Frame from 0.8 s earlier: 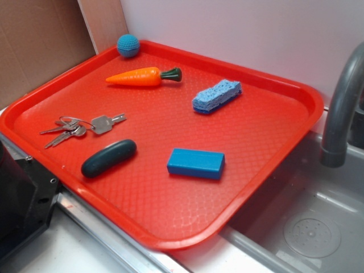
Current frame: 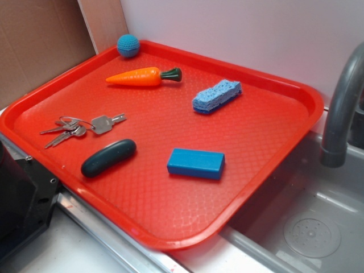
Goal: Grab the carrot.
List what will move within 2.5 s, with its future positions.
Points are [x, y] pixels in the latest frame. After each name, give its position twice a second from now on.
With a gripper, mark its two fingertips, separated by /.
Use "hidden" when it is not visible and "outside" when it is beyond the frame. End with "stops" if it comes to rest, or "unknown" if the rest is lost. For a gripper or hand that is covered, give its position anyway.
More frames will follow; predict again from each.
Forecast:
orange toy carrot: [145, 77] [145, 77] [145, 77] [145, 77] [144, 77] [138, 60]
black robot gripper: outside [154, 30]/[160, 8] [117, 54]/[128, 31] [123, 82]/[131, 58] [129, 94]/[134, 76] [130, 83]/[132, 68]

